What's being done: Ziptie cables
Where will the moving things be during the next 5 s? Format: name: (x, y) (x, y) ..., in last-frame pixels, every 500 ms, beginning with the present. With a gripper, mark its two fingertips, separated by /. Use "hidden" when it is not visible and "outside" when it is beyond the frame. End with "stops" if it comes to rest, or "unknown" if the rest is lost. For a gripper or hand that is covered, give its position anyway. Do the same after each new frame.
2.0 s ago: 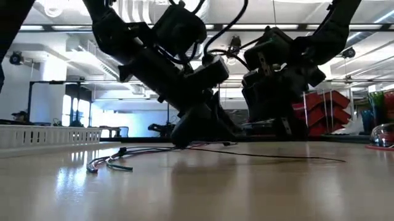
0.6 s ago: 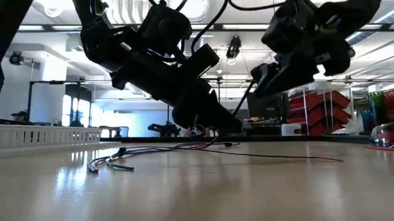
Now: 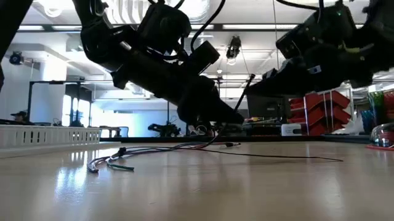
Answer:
black zip tie: (229, 120) (229, 119) (225, 118) (214, 114) (205, 113) (206, 125) (214, 130) (216, 135) (217, 140) stops
bundle of multicoloured cables: (156, 150) (156, 150) (154, 150) (147, 149) (142, 149) (142, 149) (143, 149) (148, 149) (153, 149) (161, 149) (167, 149)
left gripper: (240, 123)/(244, 117) (241, 121)/(245, 116) (237, 119)/(241, 114) (227, 113)/(231, 109) (211, 108)/(214, 104) (176, 110)/(179, 107) (157, 133)/(161, 130) (161, 141)/(164, 138) (167, 145)/(170, 142) (181, 134)/(185, 131) (191, 127)/(196, 124)
right gripper: (244, 93)/(249, 88) (240, 94)/(244, 90) (236, 92)/(238, 88) (229, 91)/(230, 87) (221, 93)/(222, 89) (216, 104)/(215, 100) (222, 105)/(220, 101) (225, 112)/(223, 108) (227, 118)/(225, 114) (225, 121)/(223, 117) (223, 122)/(221, 118)

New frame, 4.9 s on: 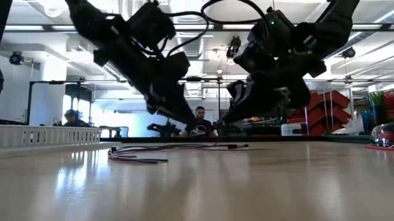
black zip tie: (215, 142) (211, 140) (207, 139) (206, 139) (207, 140) (210, 141) (211, 142) (211, 142) (213, 141) (214, 133) (212, 122)
left gripper: (193, 126)/(197, 123) (182, 133)/(193, 129) (171, 141)/(188, 135) (176, 142)/(191, 136) (178, 142)/(193, 137) (179, 142)/(195, 137) (185, 142)/(201, 138) (195, 143)/(206, 139) (201, 141)/(208, 138) (203, 131)/(206, 128) (204, 117)/(207, 113)
right gripper: (224, 123)/(222, 119) (220, 118)/(218, 114) (216, 113)/(214, 109) (215, 113)/(213, 109) (216, 115)/(215, 111) (218, 117)/(217, 114) (219, 118)/(217, 115) (219, 118)/(217, 115) (221, 120)/(219, 116) (223, 114)/(221, 110) (221, 102)/(218, 98)

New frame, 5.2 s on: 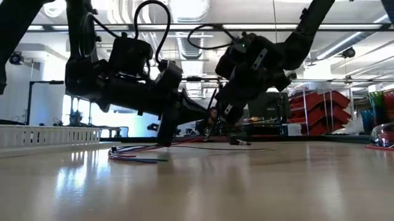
black zip tie: (212, 122) (210, 119) (207, 118) (204, 117) (203, 116) (204, 114) (206, 111) (206, 111) (207, 113) (207, 117) (205, 120)
left gripper: (207, 117)/(209, 113) (206, 113)/(209, 109) (205, 110)/(207, 107) (204, 109)/(207, 106) (202, 107)/(205, 103) (204, 103)/(207, 99) (207, 97)/(210, 93) (208, 96)/(211, 93) (204, 95)/(208, 88) (201, 96)/(205, 84) (204, 106)/(211, 95)
right gripper: (218, 101)/(215, 96) (214, 102)/(211, 98) (210, 99)/(208, 95) (208, 97)/(205, 93) (207, 97)/(205, 93) (208, 99)/(205, 95) (209, 102)/(206, 98) (209, 104)/(206, 100) (208, 108)/(206, 104) (208, 114)/(205, 110) (206, 119)/(203, 116)

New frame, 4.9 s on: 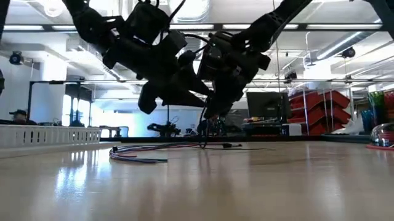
black zip tie: (206, 120) (203, 120) (202, 118) (203, 119) (203, 120) (199, 119) (197, 119) (197, 119) (198, 120) (198, 120) (199, 114)
left gripper: (205, 105)/(212, 94) (201, 109)/(205, 98) (194, 111)/(201, 104) (198, 112)/(203, 105) (198, 108)/(202, 104) (191, 108)/(194, 103) stops
right gripper: (207, 119)/(204, 116) (204, 117)/(201, 114) (204, 117)/(201, 114) (204, 117)/(201, 113) (203, 114)/(200, 111) (195, 103)/(192, 100) (190, 94)/(187, 90) (194, 100)/(187, 90) (198, 109)/(189, 93) (190, 109)/(182, 92) (189, 100)/(185, 93)

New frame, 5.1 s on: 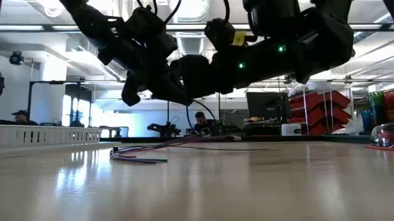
black zip tie: (199, 113) (185, 110) (178, 109) (177, 109) (176, 109) (177, 108) (177, 97) (177, 85) (199, 69) (215, 77) (214, 89)
bundle of multicoloured cables: (166, 145) (155, 144) (158, 147) (158, 147) (158, 147) (158, 146) (155, 145) (153, 144) (166, 145) (182, 148) (188, 150)
left gripper: (188, 106)/(193, 101) (179, 117)/(183, 112) (172, 127)/(176, 122) (173, 123)/(178, 119) (173, 123)/(177, 119) (173, 124)/(177, 120) (174, 129)/(178, 125) (174, 134)/(179, 130) (170, 137)/(175, 132) (169, 121)/(173, 117) (186, 108)/(190, 104)
right gripper: (189, 98)/(185, 93) (192, 62)/(188, 58) (198, 58)/(195, 55) (187, 96)/(191, 86) (168, 120)/(165, 106) (172, 120)/(169, 111) (176, 97)/(173, 91) (180, 75)/(177, 70) (201, 50)/(197, 47) (213, 55)/(215, 51) (228, 99)/(235, 94)

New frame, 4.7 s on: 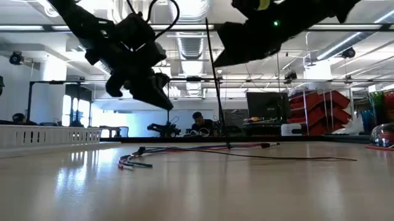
black zip tie: (217, 88) (211, 89) (213, 89) (214, 90) (215, 90) (215, 91) (217, 92) (219, 93) (222, 94) (220, 91) (215, 86)
left gripper: (169, 110)/(173, 106) (198, 106)/(201, 103) (210, 114)/(214, 110) (222, 121)/(226, 117) (226, 115)/(230, 111) (224, 102)/(227, 98) (223, 113)/(226, 110) (222, 125)/(226, 121) (225, 119)/(229, 115) (225, 103)/(228, 99) (222, 112)/(225, 108)
right gripper: (214, 66)/(219, 60) (238, 121)/(245, 117) (233, 132)/(236, 127) (229, 142)/(227, 137) (226, 147)/(223, 141) (226, 147)/(223, 142) (227, 147)/(223, 142) (227, 147)/(223, 142) (227, 147)/(223, 142) (229, 145)/(225, 141) (227, 135)/(223, 130)

